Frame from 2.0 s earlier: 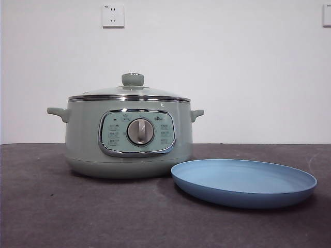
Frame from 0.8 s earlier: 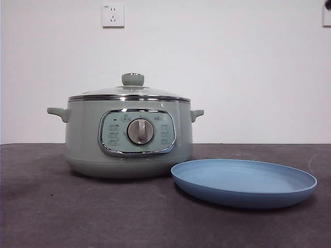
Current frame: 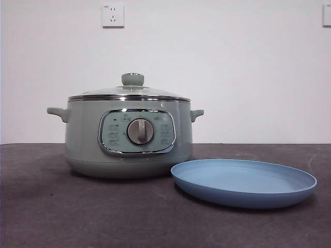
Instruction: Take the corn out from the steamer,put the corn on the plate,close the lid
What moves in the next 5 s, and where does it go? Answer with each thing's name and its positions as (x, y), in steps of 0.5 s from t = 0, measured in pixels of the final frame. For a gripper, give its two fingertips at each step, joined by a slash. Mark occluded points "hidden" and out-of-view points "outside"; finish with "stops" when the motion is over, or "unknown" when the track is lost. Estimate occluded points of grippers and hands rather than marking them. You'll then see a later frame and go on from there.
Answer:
glass lid with knob: (130, 91) (130, 91) (130, 91) (130, 91) (130, 91) (130, 91) (130, 91) (129, 91) (125, 64) (107, 32) hidden
left gripper: outside outside outside (72, 14)/(102, 0) (111, 54)/(141, 44) (123, 78)/(150, 74) (125, 83)/(146, 82) (125, 84)/(144, 84) (119, 54)/(140, 53) (102, 17)/(126, 16) outside

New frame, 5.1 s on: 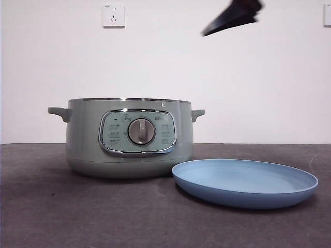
glass lid with knob: hidden hidden hidden hidden hidden hidden hidden hidden hidden (95, 24) (123, 66)
yellow corn cob: hidden hidden hidden hidden hidden (226, 17) (254, 95) (246, 168) (247, 175) stops
right gripper: (168, 0)/(202, 35) (114, 56)/(157, 71) (115, 131)/(159, 137) (119, 145)/(149, 149) (123, 145)/(143, 148) outside (235, 96)/(262, 87) (225, 165)/(256, 163) (233, 123)/(279, 134) (247, 54)/(304, 78) outside

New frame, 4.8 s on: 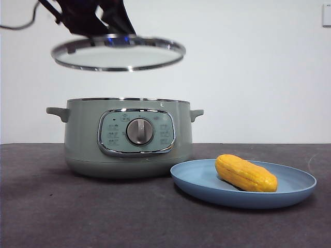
glass lid with knob: (118, 50) (129, 84) (130, 88) stops
left gripper: (114, 38)/(136, 37) (125, 76)/(144, 75) (126, 81)/(145, 81) (126, 85)/(145, 84) (126, 85)/(146, 85) (118, 71)/(147, 68) (97, 24)/(132, 14) outside outside outside outside

